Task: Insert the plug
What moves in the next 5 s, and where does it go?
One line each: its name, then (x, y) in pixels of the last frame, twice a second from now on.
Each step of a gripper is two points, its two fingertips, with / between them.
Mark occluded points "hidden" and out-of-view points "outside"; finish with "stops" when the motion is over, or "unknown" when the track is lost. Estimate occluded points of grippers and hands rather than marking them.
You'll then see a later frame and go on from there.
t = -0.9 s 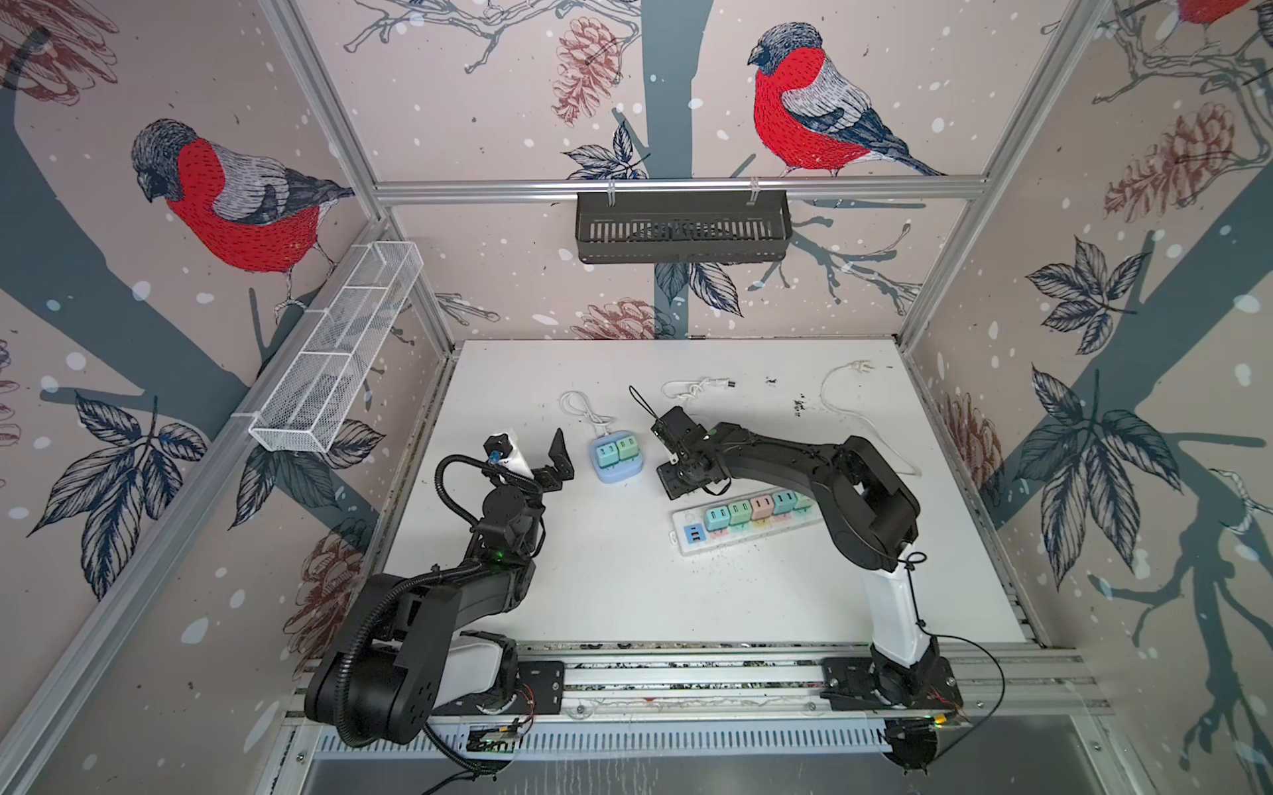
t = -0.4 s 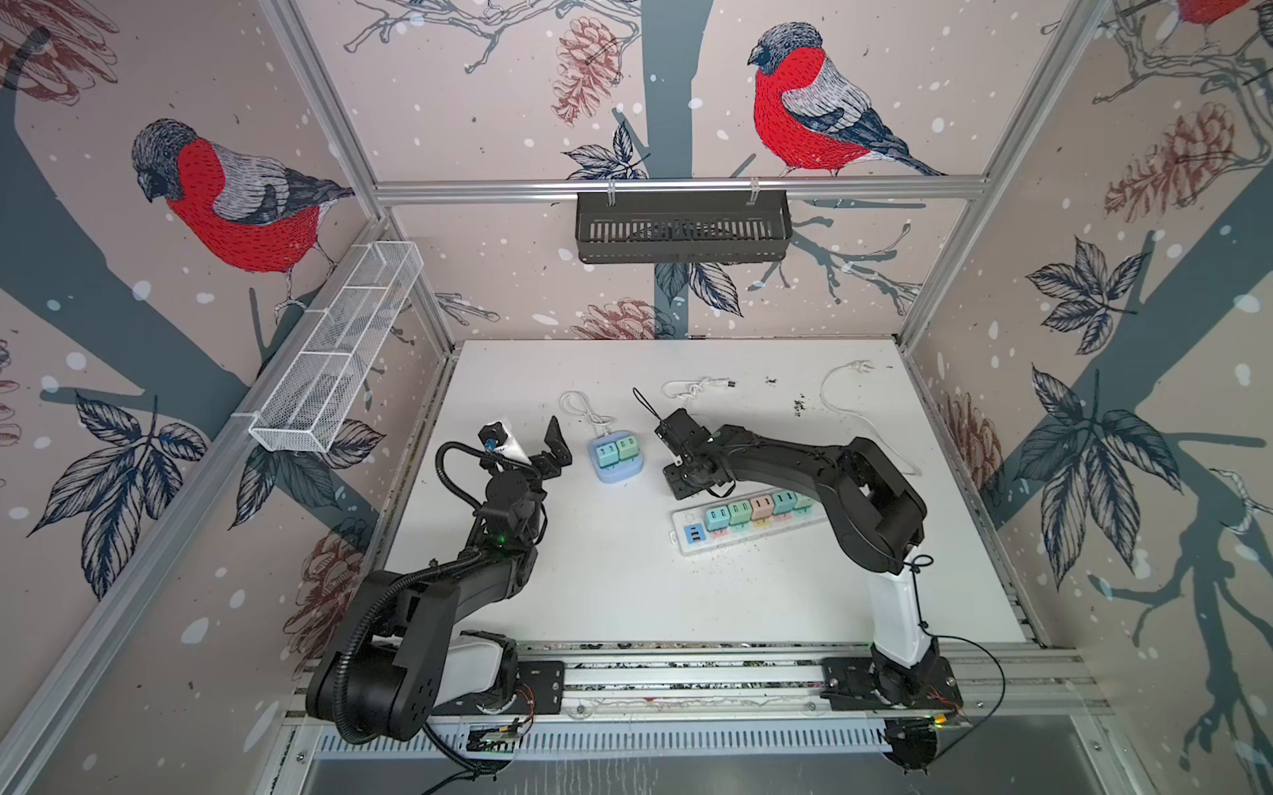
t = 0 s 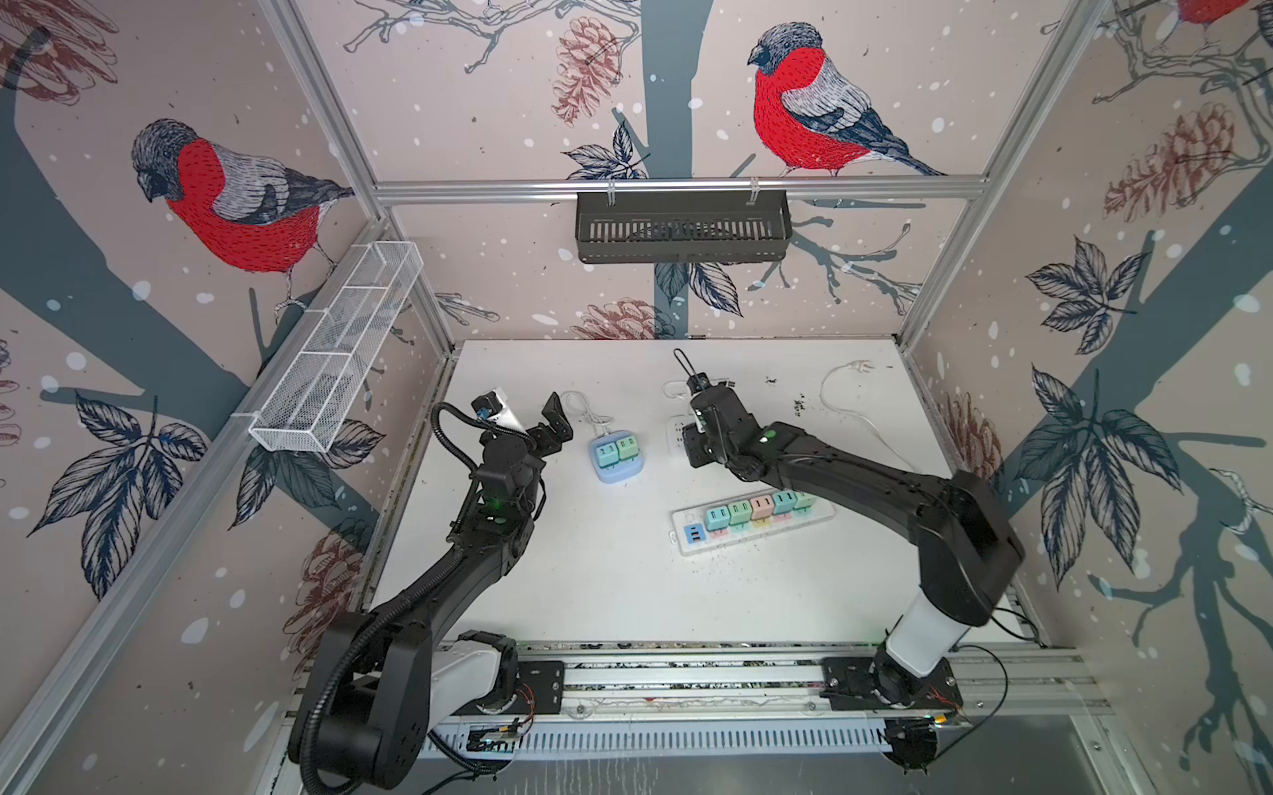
teal plug adapter: hidden (750, 421) (757, 444) (756, 455) (747, 461) (746, 459) (739, 457) (740, 455) (740, 454) (715, 433) hidden
left gripper: (503, 396)/(555, 392) (531, 403)/(585, 403) (585, 395)/(623, 407) (643, 382)/(671, 409) (700, 400)/(722, 443) (716, 422)/(736, 463) (730, 437)/(747, 469) (735, 443)/(748, 466) (736, 442)/(748, 464) (711, 422)/(721, 443) (691, 407)/(700, 423)
right gripper: (694, 461)/(688, 441) (740, 425)/(762, 413) (745, 450)/(767, 434) (744, 462)/(766, 443) (736, 470)/(757, 449) (736, 471)/(754, 447) (729, 471)/(745, 449) (731, 469)/(749, 446) (727, 472)/(760, 434) (747, 455)/(799, 421) (803, 420)/(859, 418)

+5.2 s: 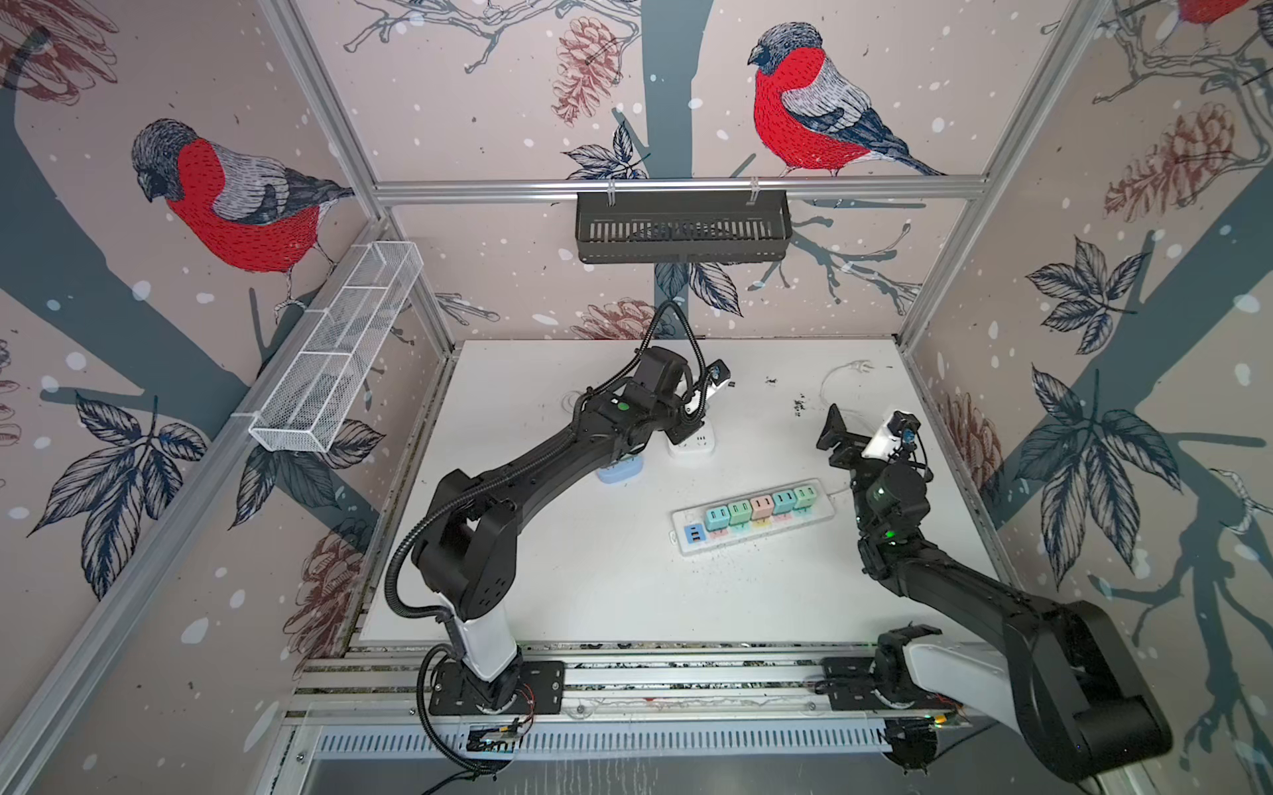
left gripper: (694, 407)/(702, 421) (696, 425)/(709, 427) (696, 432)/(712, 428) (694, 433)/(712, 429) (694, 433)/(712, 429) (692, 433)/(713, 428) (638, 425)/(678, 417) (492, 411)/(551, 413) (458, 425)/(510, 423) (465, 438)/(516, 436) (475, 441)/(523, 440)
right gripper: (833, 403)/(887, 419) (848, 420)/(902, 433) (853, 417)/(909, 433) (852, 416)/(909, 432) (853, 417)/(909, 433) (854, 414)/(912, 430) (878, 402)/(936, 416) (898, 396)/(956, 403) (871, 437)/(920, 427) (847, 447)/(889, 437) (845, 442)/(888, 435)

